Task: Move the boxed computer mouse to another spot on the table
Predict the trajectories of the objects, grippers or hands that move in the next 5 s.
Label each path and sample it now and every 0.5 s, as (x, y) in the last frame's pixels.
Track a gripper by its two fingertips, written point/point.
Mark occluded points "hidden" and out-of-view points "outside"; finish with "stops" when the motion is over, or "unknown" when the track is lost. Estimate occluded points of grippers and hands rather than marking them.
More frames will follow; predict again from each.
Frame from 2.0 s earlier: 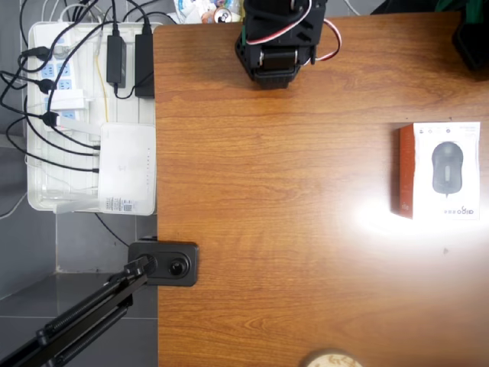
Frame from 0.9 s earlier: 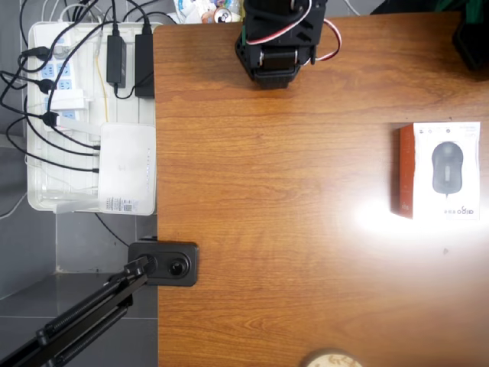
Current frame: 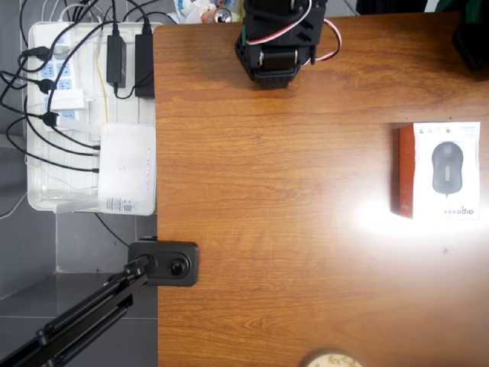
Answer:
boxed computer mouse: (440, 171) (440, 171) (440, 171) (440, 171) (440, 171) (440, 171) (440, 171) (440, 171) (441, 193) (442, 248) (335, 206)
black robot gripper: outside outside (258, 34)/(270, 37) (304, 65)/(317, 69) outside (400, 195)/(486, 176) (415, 186)/(487, 175) (404, 185)/(481, 174) (395, 208)/(476, 192) (397, 263)/(478, 236) (299, 204)/(365, 211)

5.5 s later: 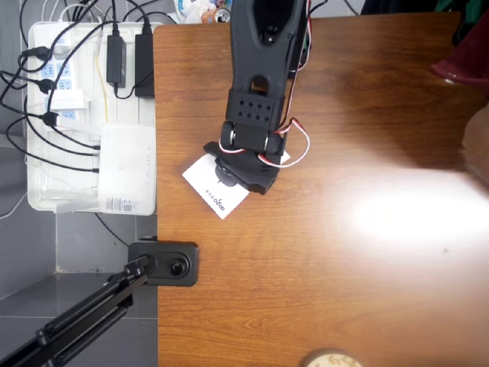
black robot gripper: (206, 148)/(258, 189) (203, 151)/(255, 192) (199, 160)/(245, 205) (216, 138)/(252, 176) (252, 89)/(276, 110) (288, 39)/(299, 44) outside outside outside outside outside

